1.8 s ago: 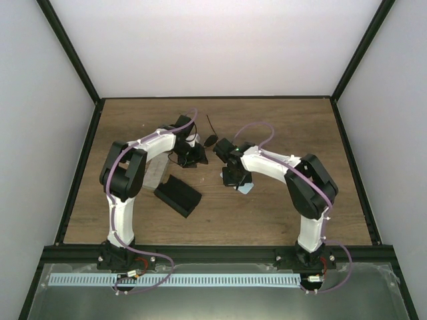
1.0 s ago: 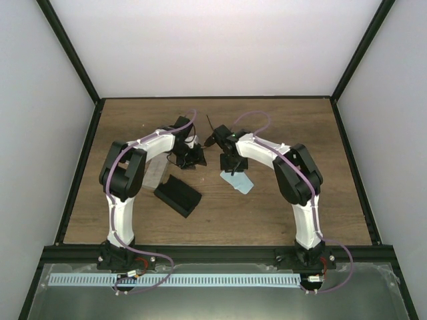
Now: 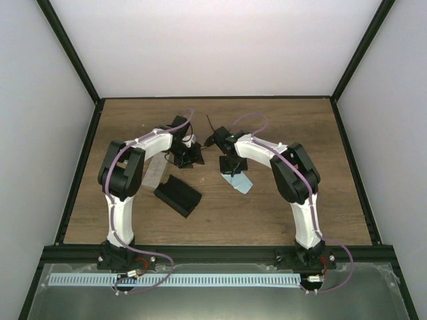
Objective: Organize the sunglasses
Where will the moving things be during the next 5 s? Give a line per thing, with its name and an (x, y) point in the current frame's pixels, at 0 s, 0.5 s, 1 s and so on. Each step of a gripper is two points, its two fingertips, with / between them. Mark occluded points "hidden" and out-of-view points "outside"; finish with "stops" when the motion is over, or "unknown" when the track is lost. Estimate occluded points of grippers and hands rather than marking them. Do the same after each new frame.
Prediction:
light blue cleaning cloth: (238, 181) (237, 181) (236, 181) (236, 181) (236, 181) (234, 181) (232, 180) (232, 179) (231, 179) (231, 177) (230, 167)
left gripper: (204, 164)/(193, 168) (204, 164)/(193, 168) (205, 164)/(193, 168) (205, 164)/(193, 168) (205, 164)/(193, 168) (205, 164)/(193, 168) (209, 156)/(197, 160) (225, 156)/(213, 158) (228, 163)/(216, 165) (223, 165)/(211, 167) (203, 144)/(195, 149)
right gripper: (223, 173)/(239, 174) (223, 173)/(240, 173) (224, 172)/(241, 173) (225, 174)/(241, 175) (226, 177)/(242, 177) (227, 177)/(243, 178) (228, 176)/(244, 177) (233, 179)/(248, 181) (233, 184)/(248, 185) (230, 183)/(244, 185) (226, 166)/(232, 167)

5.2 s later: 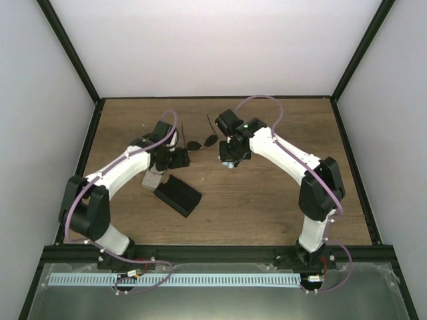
light blue cleaning cloth: (228, 161) (228, 160) (232, 164) (233, 164) (228, 167) (210, 180) (193, 193) (189, 199) (201, 204) (208, 206) (209, 205)
black glasses case: (177, 195) (178, 196) (178, 196) (194, 199) (203, 201) stops
left gripper: (189, 160)/(187, 166) (176, 175)/(175, 182) (177, 181)/(175, 191) (189, 186)/(186, 195) (196, 187)/(194, 196) (186, 180)/(186, 189) (172, 178)/(174, 185) (170, 183)/(172, 190) (173, 181)/(175, 189) (175, 178)/(178, 186) (177, 175)/(180, 184)
right gripper: (225, 161)/(230, 162) (227, 160)/(231, 162) (231, 164)/(234, 167) (234, 165)/(236, 168) (231, 166)/(233, 170) (214, 178)/(217, 181) (196, 189)/(199, 192) (191, 195)/(194, 198) (210, 200)/(213, 202) (216, 202)/(221, 203) (212, 193)/(222, 195)

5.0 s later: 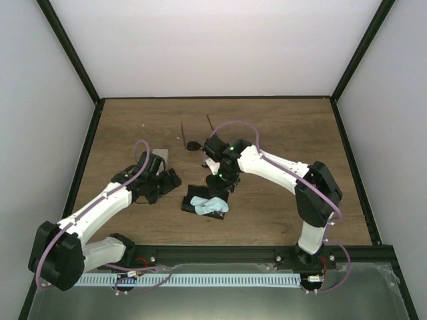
dark sunglasses: (201, 139) (201, 139) (201, 139) (201, 139) (201, 139) (201, 139) (201, 139) (201, 137) (202, 134) (202, 130) (202, 130)
left gripper: (177, 175)/(180, 184) (178, 175)/(181, 183) (178, 175)/(181, 183) (177, 188)/(180, 197) (178, 188)/(181, 197) (179, 187)/(182, 197) (180, 186)/(183, 196) (191, 164)/(188, 174) (205, 136)/(194, 145) (207, 115)/(189, 128) (193, 110)/(176, 124)
right gripper: (211, 191)/(222, 194) (204, 192)/(215, 194) (199, 205)/(207, 205) (203, 206)/(210, 205) (197, 203)/(204, 203) (192, 198)/(200, 198) (197, 203)/(205, 203) (207, 176)/(215, 178) (218, 139)/(227, 142) (225, 146)/(236, 149) (225, 147)/(236, 149)

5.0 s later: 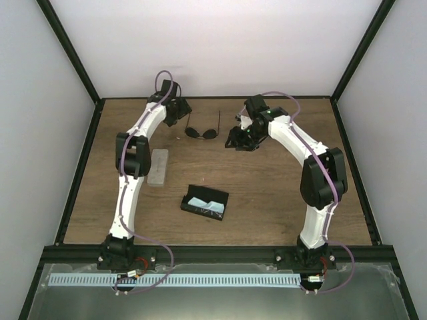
dark sunglasses: (202, 130) (202, 130) (201, 130) (201, 130) (201, 130) (205, 125) (216, 125) (224, 137) (225, 138) (221, 133) (222, 135)
left gripper: (191, 110)/(175, 124) (197, 124)/(181, 133) (195, 130)/(183, 138) (194, 135)/(185, 142) (195, 136)/(189, 141) (198, 137)/(195, 140) (205, 137)/(203, 141) (208, 142)/(205, 145) stops
right gripper: (225, 147)/(236, 149) (224, 150)/(236, 153) (225, 151)/(236, 154) (225, 148)/(236, 151) (225, 138)/(237, 142) (229, 117)/(239, 122) (238, 113)/(248, 118) (233, 99)/(243, 105) (267, 71)/(276, 81) (263, 124)/(266, 143) (242, 107)/(254, 120)

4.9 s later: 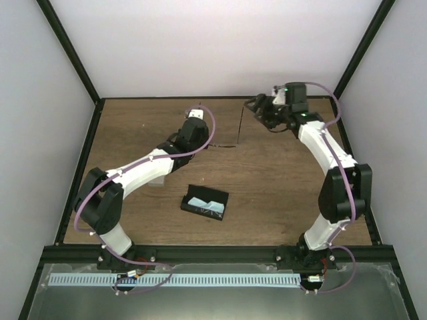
dark sunglasses: (222, 136) (223, 131) (229, 124) (226, 124) (226, 126) (227, 128) (229, 129) (234, 125) (239, 121) (242, 120) (243, 122)
left gripper: (208, 143)/(205, 146) (209, 138)/(206, 141) (215, 131)/(212, 135) (214, 132)/(212, 139) (201, 120)/(201, 128) (208, 115)/(208, 124) (227, 115)/(225, 123) (222, 113)/(217, 125) (216, 110)/(208, 127) (219, 110)/(209, 128) (228, 112)/(219, 128)
right gripper: (244, 103)/(256, 117) (231, 129)/(241, 135) (235, 130)/(240, 134) (237, 126)/(240, 131) (238, 127)/(243, 134) (239, 128)/(244, 136) (239, 129)/(244, 137) (245, 124)/(249, 134) (251, 117)/(255, 131) (254, 115)/(258, 131) (254, 117)/(259, 133)

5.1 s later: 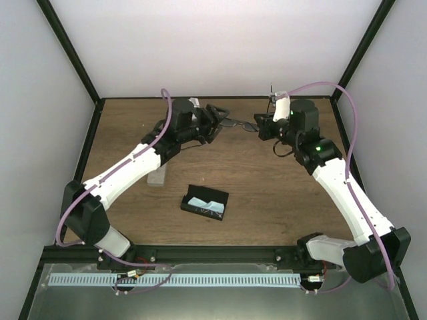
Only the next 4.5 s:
right gripper: (254, 117)/(259, 133) (254, 120)/(259, 136) (253, 121)/(259, 137) (251, 121)/(258, 137) (253, 120)/(261, 139) (257, 123)/(266, 144) (276, 122)/(274, 141) (268, 100)/(264, 118) (263, 99)/(261, 118) (255, 109)/(258, 127)

